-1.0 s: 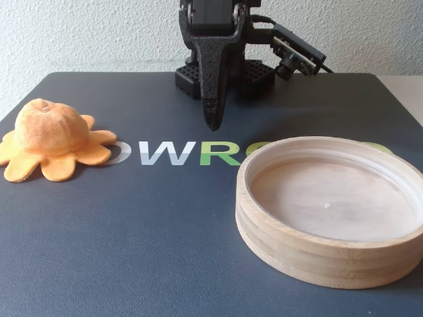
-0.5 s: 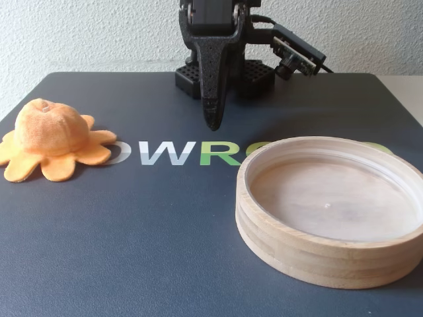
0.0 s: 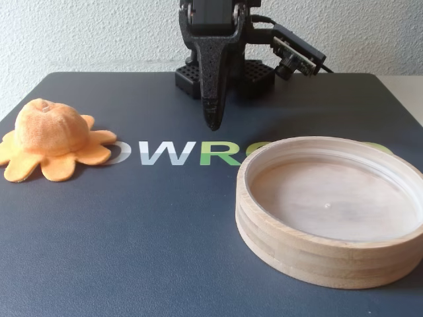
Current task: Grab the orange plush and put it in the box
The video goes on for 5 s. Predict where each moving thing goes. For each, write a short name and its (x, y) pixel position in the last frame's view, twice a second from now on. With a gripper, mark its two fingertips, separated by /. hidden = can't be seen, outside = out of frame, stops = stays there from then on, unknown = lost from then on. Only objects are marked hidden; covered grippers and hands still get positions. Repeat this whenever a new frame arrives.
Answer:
orange octopus plush: (54, 139) (54, 139) (54, 139) (54, 139) (56, 138) (72, 130) (105, 110) (230, 78) (349, 73) (370, 118) (369, 174)
black robot gripper: (213, 130)/(216, 126) (168, 118)/(190, 117) (110, 103)/(157, 105) (18, 88)/(112, 98) (9, 108)/(87, 114) (55, 132)/(93, 117) (101, 109)/(127, 95) (240, 75)/(243, 69) (368, 71)/(355, 68) (402, 57)/(376, 72) (415, 40)/(377, 76)

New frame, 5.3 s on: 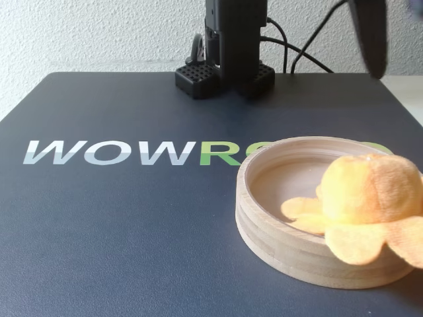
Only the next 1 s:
black robot gripper: (422, 30)/(378, 79) (307, 0)/(290, 77) (237, 67)/(242, 88)

